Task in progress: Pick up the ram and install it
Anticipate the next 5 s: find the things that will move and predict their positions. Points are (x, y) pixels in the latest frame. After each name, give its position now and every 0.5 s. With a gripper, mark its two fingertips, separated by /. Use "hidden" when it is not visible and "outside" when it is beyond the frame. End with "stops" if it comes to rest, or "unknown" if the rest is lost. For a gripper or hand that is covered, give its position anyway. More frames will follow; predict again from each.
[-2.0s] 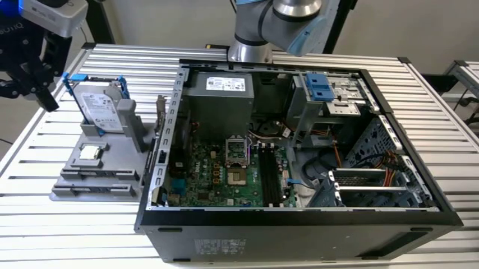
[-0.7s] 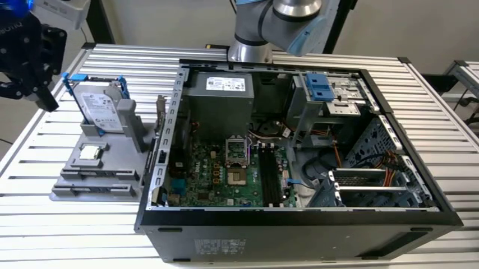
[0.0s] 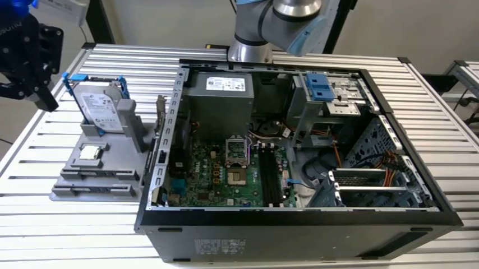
gripper: (49, 106)/(49, 106) (49, 106)/(49, 106) (49, 106)/(49, 106) (48, 107)/(48, 107) (48, 107)/(48, 107) (48, 107)/(48, 107) (48, 107)/(48, 107) (48, 107)/(48, 107) (48, 107)/(48, 107) (48, 107)/(48, 107) (55, 80)/(31, 123)

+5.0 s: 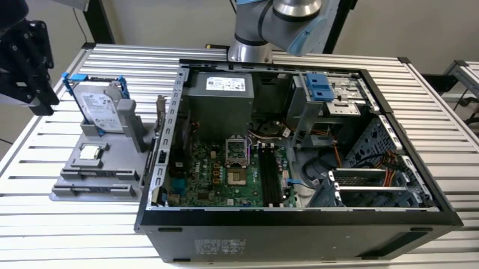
gripper: (55, 80)/(31, 123) (55, 80)/(31, 123) (55, 80)/(31, 124) (55, 81)/(32, 125) (63, 85)/(39, 127) (65, 86)/(41, 128) (66, 88)/(43, 130) (67, 90)/(45, 132) (68, 93)/(46, 135) (69, 97)/(47, 138) (70, 99)/(48, 141)

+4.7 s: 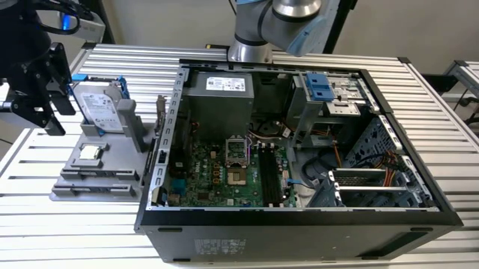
gripper: (69, 98)/(47, 140) (71, 100)/(49, 142) (72, 102)/(50, 144) (73, 105)/(50, 147) (73, 108)/(51, 151) (74, 111)/(52, 154) (75, 114)/(54, 156) (77, 116)/(55, 159) (77, 119)/(56, 162) stops

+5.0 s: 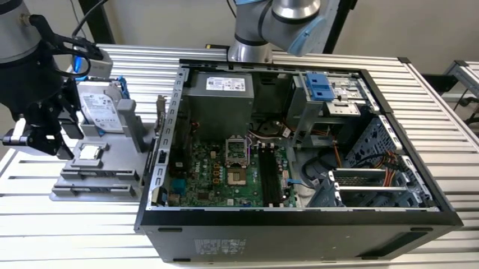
gripper: (78, 123)/(57, 165) (79, 124)/(58, 166) (80, 127)/(60, 169) (82, 130)/(62, 172) (84, 133)/(65, 175) (86, 136)/(67, 177) (87, 137)/(68, 179) stops

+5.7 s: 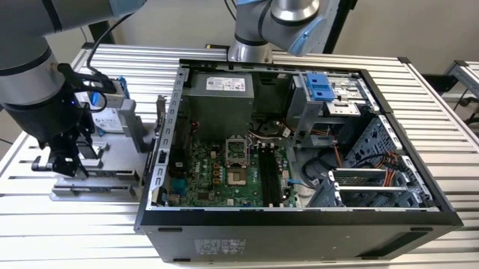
gripper: (91, 144)/(74, 185) (92, 146)/(75, 186) (93, 148)/(76, 189) (94, 150)/(76, 190) (94, 152)/(76, 192) (95, 154)/(76, 194) (96, 157)/(78, 196) (98, 159)/(80, 199) (99, 163)/(81, 202) (99, 166)/(82, 206) (100, 168)/(83, 207)

